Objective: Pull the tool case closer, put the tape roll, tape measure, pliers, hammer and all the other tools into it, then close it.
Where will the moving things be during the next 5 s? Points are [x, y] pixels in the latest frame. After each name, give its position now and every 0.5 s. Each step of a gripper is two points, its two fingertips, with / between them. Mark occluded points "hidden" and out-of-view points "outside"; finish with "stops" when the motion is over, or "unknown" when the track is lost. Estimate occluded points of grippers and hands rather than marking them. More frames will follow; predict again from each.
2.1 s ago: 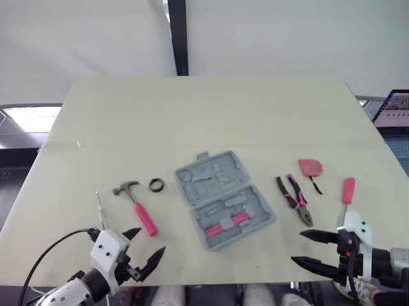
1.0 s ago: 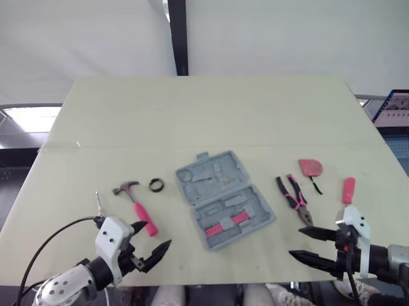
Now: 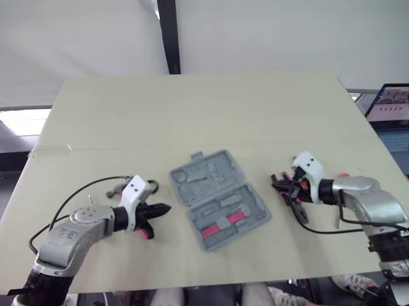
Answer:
grey tool case: [218, 200] [218, 200] [217, 200] [217, 201] [219, 206] [217, 219] [220, 235] [222, 246] stops
left gripper: [171, 206]/[171, 208] [181, 216]/[182, 218] [184, 213]/[184, 215] [184, 209]/[184, 211] [185, 206]/[185, 208] [182, 217]/[182, 218] [182, 230]/[182, 232] [184, 241]/[184, 243] [184, 241]/[184, 243] [174, 235]/[175, 237] [155, 230]/[160, 236]
right gripper: [272, 184]/[271, 185] [257, 180]/[257, 182] [246, 181]/[246, 183] [243, 183]/[243, 185] [244, 191]/[244, 193] [245, 206]/[245, 207] [249, 224]/[249, 226] [252, 236]/[252, 237] [257, 239]/[257, 241] [276, 235]/[276, 237] [292, 232]/[290, 238]

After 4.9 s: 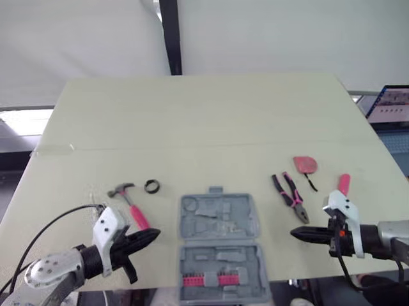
left gripper: [160, 230]/[160, 232] [134, 229]/[157, 254] [122, 247]/[145, 272] [131, 217]/[150, 242] [133, 198]/[140, 229] [144, 191]/[155, 217] [151, 184]/[160, 207] [157, 182]/[166, 203] [158, 184]/[166, 205] [158, 190]/[160, 194] [153, 190]/[155, 194]
right gripper: [290, 231]/[290, 233] [297, 235]/[291, 257] [320, 236]/[313, 266] [305, 224]/[298, 261] [296, 213]/[287, 249] [295, 203]/[289, 238] [302, 204]/[297, 239] [309, 205]/[303, 240] [308, 209]/[302, 244] [308, 210]/[302, 245] [310, 215]/[303, 249]

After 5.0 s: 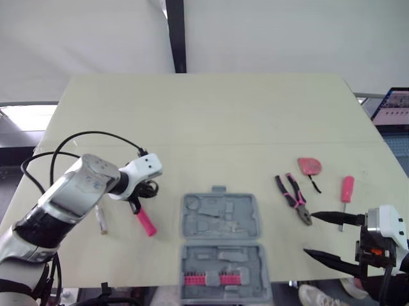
black tape roll: [151, 188] [177, 197] [189, 198] [192, 200] [192, 201] stops
left gripper: [153, 190]/[155, 194] [180, 201]/[181, 205] [192, 201]/[193, 205] [195, 202]/[196, 206] [195, 203]/[196, 207] [198, 201]/[199, 213] [193, 194]/[198, 208] [193, 193]/[198, 207] [195, 194]/[199, 208] stops
right gripper: [310, 215]/[303, 249] [300, 221]/[292, 256] [300, 222]/[289, 257] [302, 225]/[291, 259] [304, 226]/[292, 259] [305, 226]/[293, 259] [306, 225]/[294, 259] [308, 225]/[296, 259] [310, 226]/[298, 260] [312, 224]/[300, 258] [313, 224]/[301, 258]

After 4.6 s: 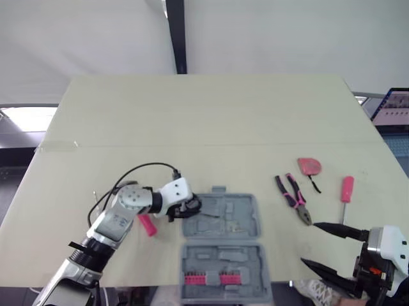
left gripper: [196, 198]/[200, 212] [196, 196]/[200, 210] [196, 194]/[200, 208] [191, 179]/[197, 193] [173, 194]/[184, 211] [137, 252]/[156, 279] [163, 217]/[178, 252] [179, 214]/[193, 252] [180, 212]/[194, 248] [177, 214]/[192, 249] [177, 215]/[191, 251]
right gripper: [313, 224]/[300, 258] [313, 224]/[301, 258] [313, 225]/[301, 259] [312, 224]/[300, 258] [311, 227]/[300, 260] [310, 236]/[300, 266] [318, 222]/[303, 249] [330, 193]/[307, 201] [326, 178]/[305, 180] [316, 179]/[297, 181] [307, 177]/[301, 178]

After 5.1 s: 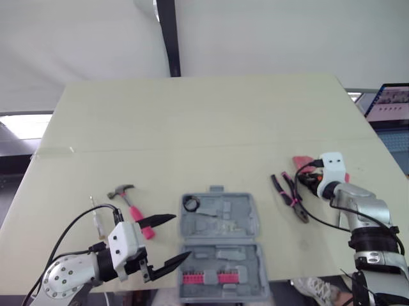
pink tape measure: [305, 165] [311, 178] [317, 194] [317, 222] [310, 241] [307, 244] stops
left gripper: [176, 215]/[191, 251] [179, 219]/[193, 255] [181, 222]/[194, 259] [183, 224]/[195, 261] [185, 224]/[197, 262] [184, 230]/[193, 270] [182, 236]/[187, 279] [182, 238]/[187, 282] [183, 239]/[188, 282] [181, 240]/[187, 283] [179, 242]/[187, 283]
right gripper: [305, 177]/[302, 178] [314, 190]/[312, 192] [321, 208]/[318, 209] [317, 237]/[315, 239] [312, 256]/[310, 258] [310, 259]/[308, 261] [311, 260]/[305, 263] [318, 262]/[301, 269] [322, 258]/[305, 271] [317, 241]/[315, 266] [311, 227]/[321, 261]

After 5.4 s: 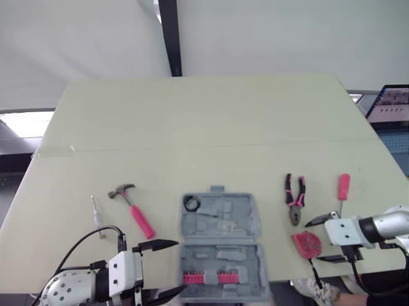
pink tape measure: [307, 245] [307, 245] [306, 244] [299, 224] [265, 210] [251, 205] [241, 202] [237, 203] stops
left gripper: [179, 243]/[188, 285] [180, 242]/[189, 284] [177, 240]/[187, 282] [167, 227]/[178, 263] [166, 221]/[178, 256] [167, 218]/[179, 253] [164, 217]/[178, 251] [165, 219]/[178, 252] [167, 220]/[180, 254] stops
right gripper: [305, 226]/[316, 258] [299, 228]/[311, 259] [299, 229]/[309, 257] [295, 211]/[300, 238] [265, 198]/[268, 224] [250, 193]/[253, 217] [241, 191]/[244, 214] [237, 191]/[241, 215] [240, 188]/[243, 212] [246, 189]/[245, 206] [243, 193]/[242, 205]

